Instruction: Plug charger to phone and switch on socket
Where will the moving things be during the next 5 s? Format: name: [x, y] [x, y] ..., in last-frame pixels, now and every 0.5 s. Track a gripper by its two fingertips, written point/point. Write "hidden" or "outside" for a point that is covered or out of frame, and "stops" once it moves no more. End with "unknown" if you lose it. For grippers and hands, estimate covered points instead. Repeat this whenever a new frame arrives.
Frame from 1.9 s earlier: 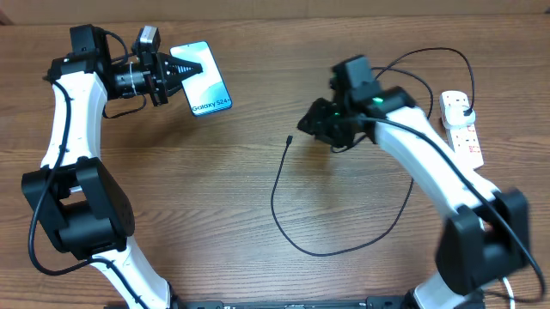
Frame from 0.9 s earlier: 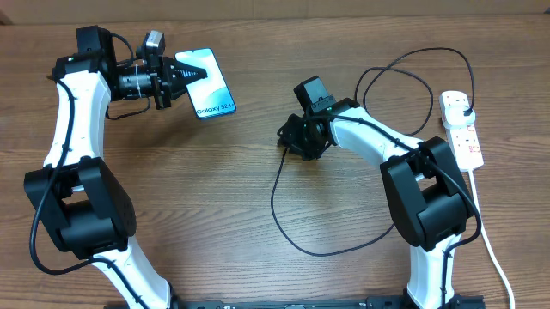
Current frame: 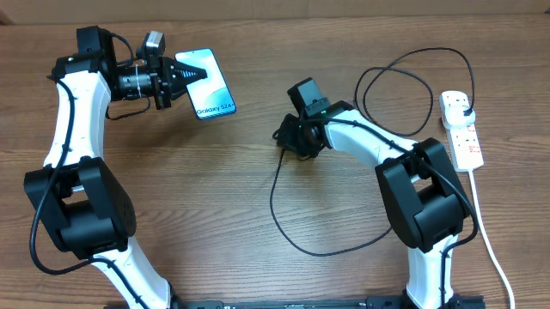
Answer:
blue-screen Galaxy phone: [205, 84] [207, 86] [216, 92] [225, 85] [234, 78] [242, 71] [249, 72] stops
black charger cable plug: [284, 143] [281, 141] [284, 130] [272, 133] [261, 136] [252, 134] [251, 128] [256, 123] stops
robot's left gripper: [205, 74]/[205, 73] [205, 76]/[205, 76] [218, 84]/[218, 84] [239, 83]/[239, 83] [240, 75]/[240, 75] [246, 61]/[246, 61] [250, 60]/[250, 60] stops
robot's right gripper: [281, 142]/[288, 145] [281, 149]/[281, 149] [291, 142]/[291, 142] [268, 165]/[268, 165] [259, 149]/[259, 149] [255, 144]/[255, 144] [252, 139]/[253, 139] [259, 132]/[259, 132] stops

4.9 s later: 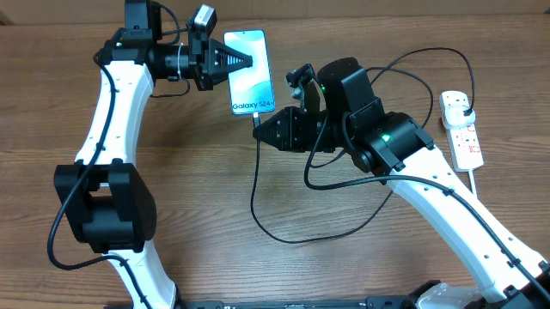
blue-screen Galaxy phone: [249, 72] [251, 73] [252, 73] [253, 73] [256, 74] [258, 75] [261, 76] [262, 84] [251, 116] [245, 140] [245, 149]
black charger cable plug: [256, 123] [257, 124] [256, 124] [256, 124] [259, 124] [262, 124] [266, 125] [266, 131] [251, 161] [241, 178] [240, 185]
robot's left gripper: [252, 61]/[252, 61] [254, 62]/[253, 61] [253, 61]/[253, 61] [255, 62]/[255, 62] [257, 63]/[257, 63] [261, 64]/[261, 64] [263, 64]/[263, 64] [267, 66]/[268, 66] [253, 110]/[253, 110] [249, 135]/[249, 135] [251, 144]/[251, 144]
robot's right gripper: [259, 134]/[259, 134] [259, 135]/[259, 135] [258, 134]/[258, 134] [260, 135]/[260, 135] [265, 133]/[265, 133] [265, 132]/[265, 132] [268, 131]/[268, 131] [274, 126]/[281, 128] [298, 134]/[317, 140] [308, 147]/[333, 153] [309, 146]/[337, 152]

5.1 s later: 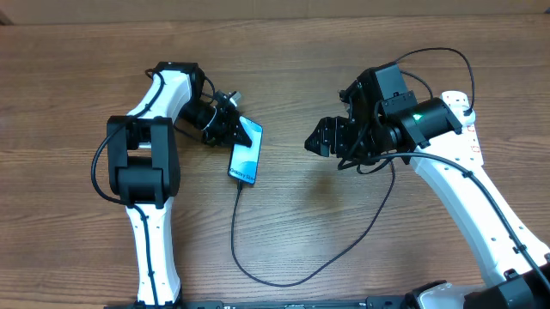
robot's left gripper: [249, 145]/[251, 144] [242, 150]/[251, 146] [234, 152]/[246, 146] [221, 149]/[236, 144] [189, 109]/[210, 105] [167, 104]/[211, 98] stops
robot's right gripper: [309, 146]/[337, 152] [307, 147]/[339, 152] [306, 147]/[339, 151] [306, 148]/[340, 152] [307, 151]/[341, 154] [309, 154]/[343, 158] [313, 159]/[348, 163] [326, 156]/[359, 162] [422, 129]/[459, 154] [509, 120]/[511, 125] [516, 116]/[516, 116]

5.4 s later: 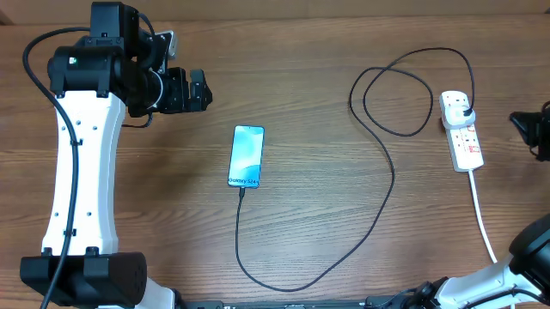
robot's right gripper: [514, 116]/[514, 116] [494, 115]/[494, 115] [480, 125]/[480, 125] [479, 126]/[479, 126] [475, 125]/[475, 125] [473, 125]/[473, 125] [472, 127]/[472, 127] [472, 126]/[472, 126] [470, 128]/[470, 128] [469, 129]/[469, 129] [432, 137]/[432, 137]

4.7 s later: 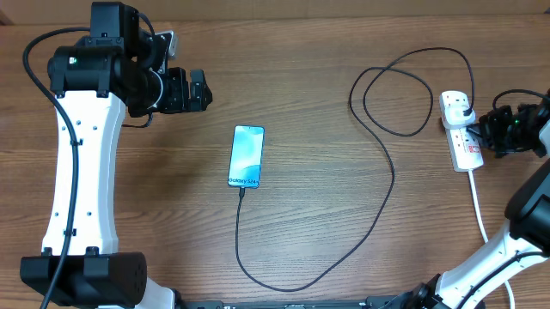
robot's right gripper: [465, 131]/[465, 131] [434, 137]/[434, 137] [490, 137]/[490, 137] [504, 121]/[505, 122] [433, 150]/[435, 151] [419, 174]/[422, 175] [398, 177]/[440, 184] [411, 161]/[458, 166] [402, 141]/[455, 131] [388, 162]/[436, 151] [380, 175]/[425, 164]

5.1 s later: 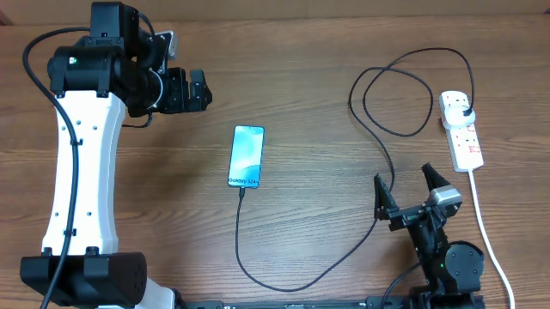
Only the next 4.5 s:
robot's left gripper: [166, 104]/[210, 98] [166, 104]/[210, 98] [166, 104]/[210, 98] [166, 104]/[210, 98] [149, 103]/[199, 103] [152, 125]/[202, 134] [153, 143]/[205, 158] [157, 161]/[208, 177] [166, 171]/[213, 186] [170, 175]/[215, 191]

